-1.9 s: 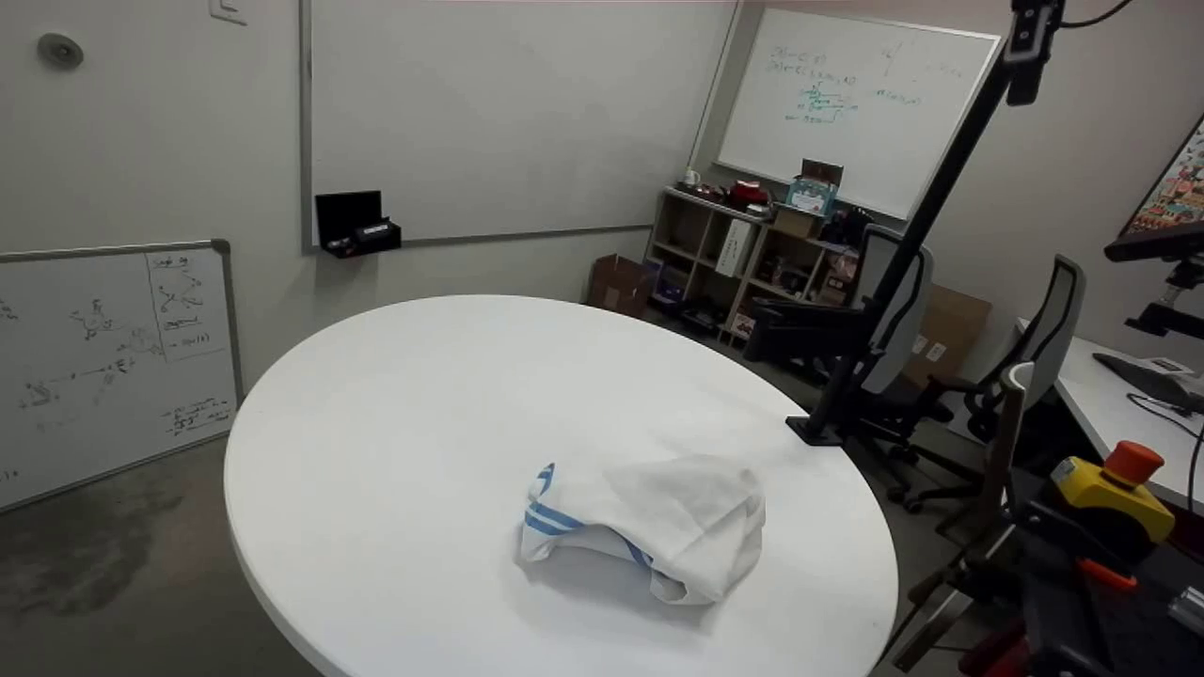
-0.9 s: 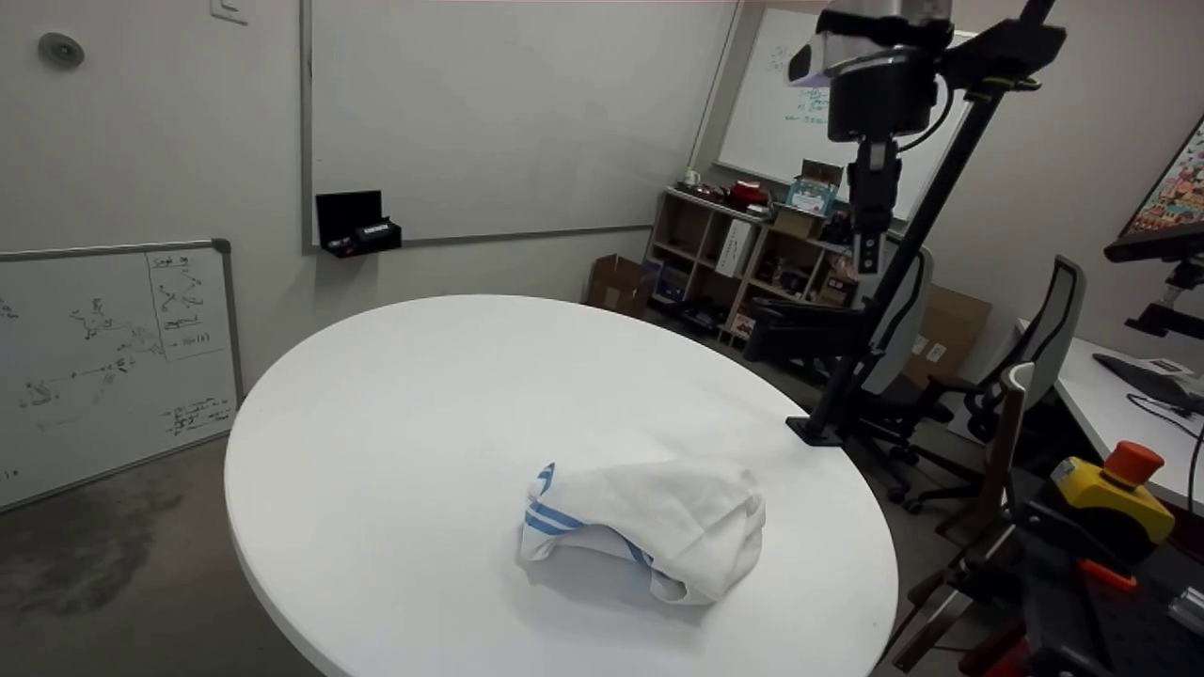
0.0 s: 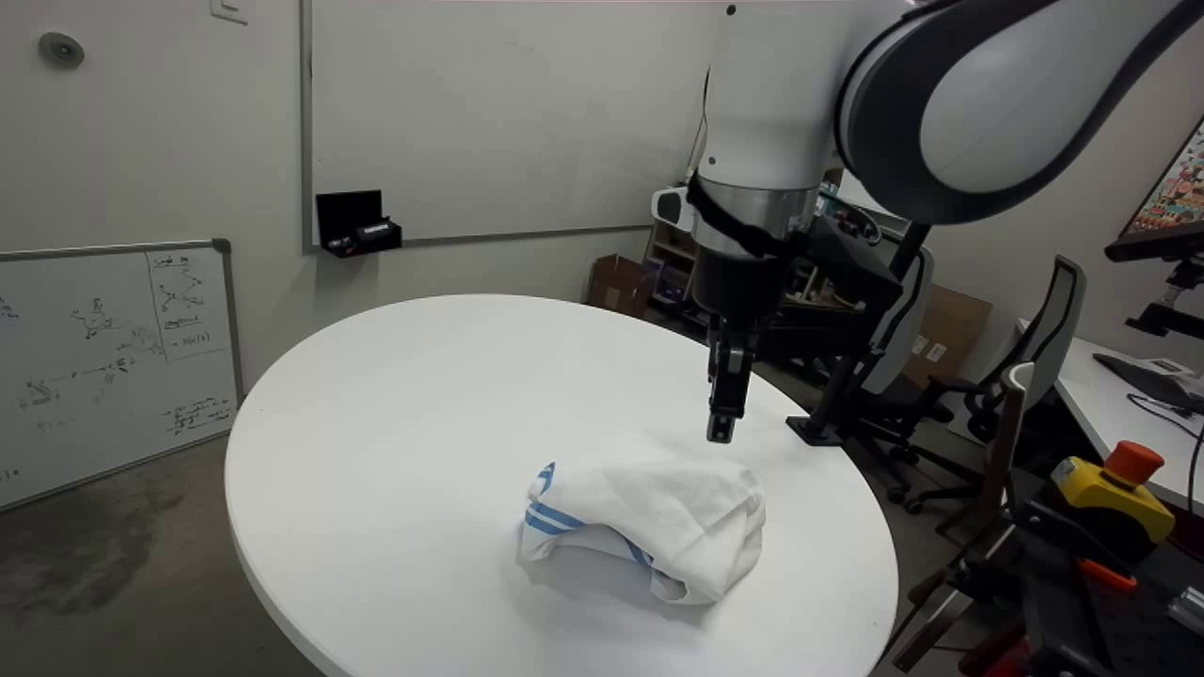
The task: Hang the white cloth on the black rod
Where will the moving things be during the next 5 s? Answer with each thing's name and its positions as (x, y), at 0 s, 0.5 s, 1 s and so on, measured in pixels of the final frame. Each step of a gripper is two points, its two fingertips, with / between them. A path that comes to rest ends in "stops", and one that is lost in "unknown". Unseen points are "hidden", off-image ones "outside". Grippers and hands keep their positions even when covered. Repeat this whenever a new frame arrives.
white cloth with blue stripes: (651, 527) (651, 527) (651, 527) (651, 527) (651, 527) (651, 527) (651, 527) (649, 527) (666, 533) (686, 542) (745, 550)
gripper: (715, 385)/(716, 440) (704, 433)/(707, 491) (706, 457)/(713, 515) (704, 459)/(711, 519) (684, 491)/(687, 567) (666, 474)/(659, 555) (657, 495)/(649, 573) (653, 521)/(649, 560) (666, 536)/(666, 539) (733, 518)/(733, 521) (814, 471)/(815, 474)

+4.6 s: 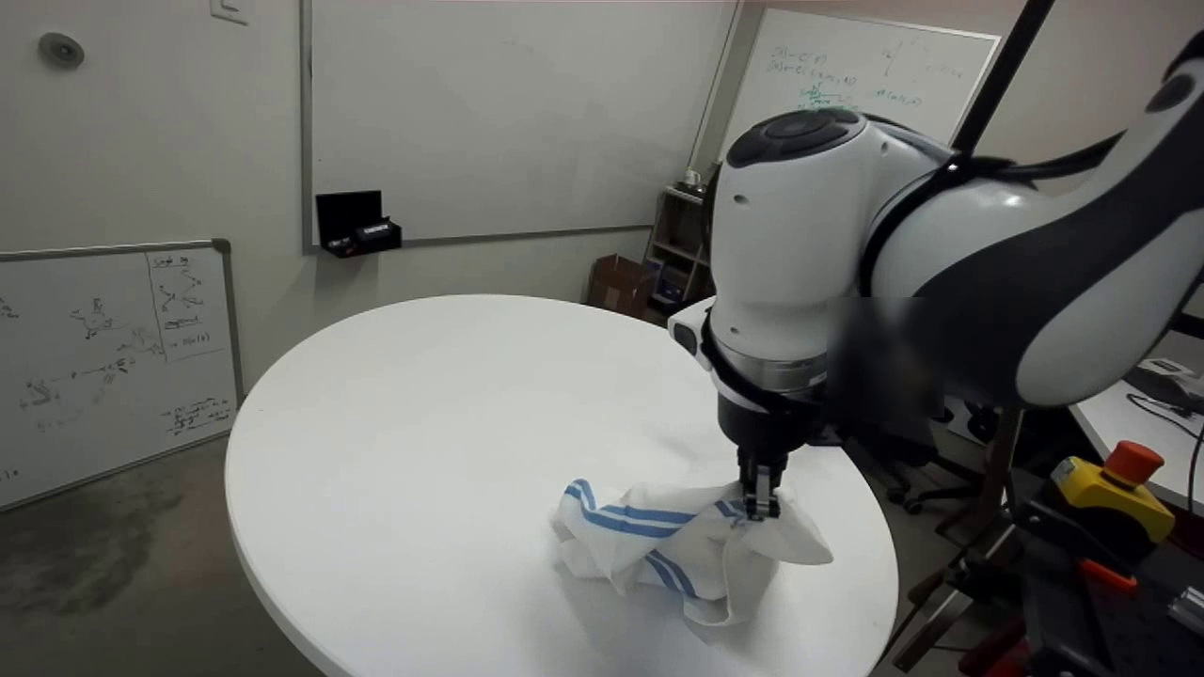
white cloth with blue stripes: (690, 543) (756, 547) (786, 487) (842, 421) (904, 394) (891, 368) (868, 330) (852, 285) (840, 289) (815, 324) (790, 359)
gripper: (749, 513)/(749, 516) (829, 455)/(829, 458) (879, 354)/(879, 356) (952, 275)/(951, 277) (995, 226)/(994, 227) (983, 196)/(982, 197) (939, 169)/(937, 170) (928, 119)/(925, 119) (894, 141)/(892, 142) (840, 177)/(838, 177) (825, 183)/(797, 194)

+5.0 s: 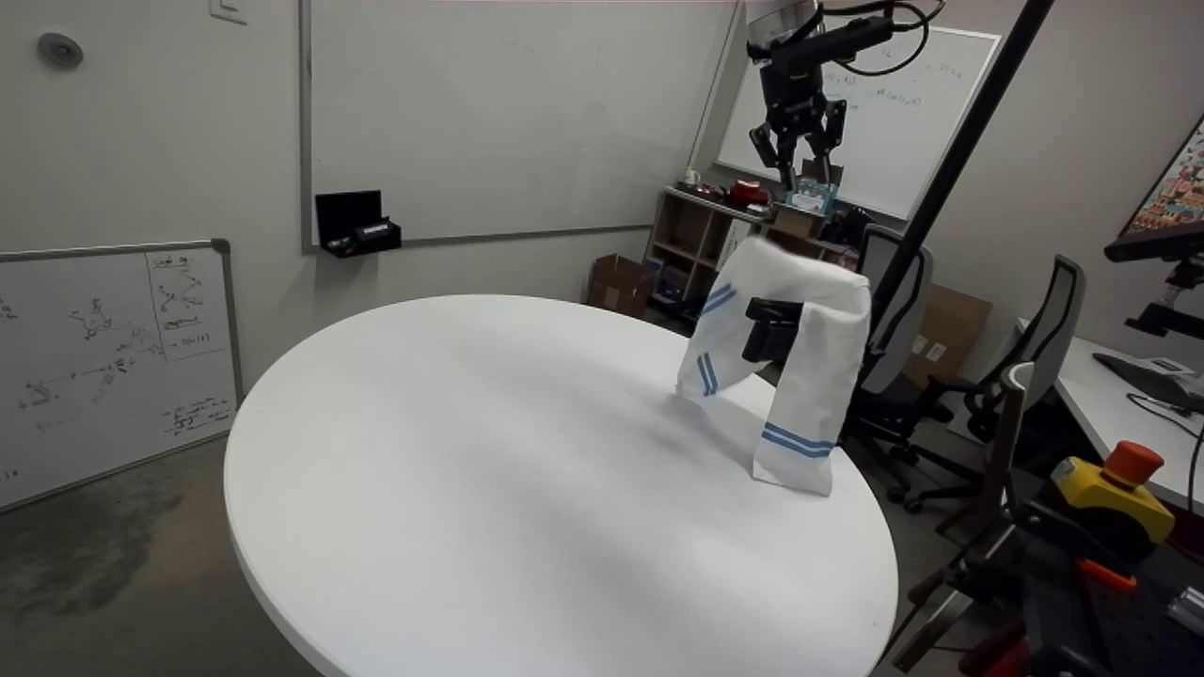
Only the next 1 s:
white cloth with blue stripes: (790, 359) (788, 391) (785, 391)
gripper: (825, 183)/(797, 194) (821, 167)/(769, 188) (797, 186)/(754, 203)

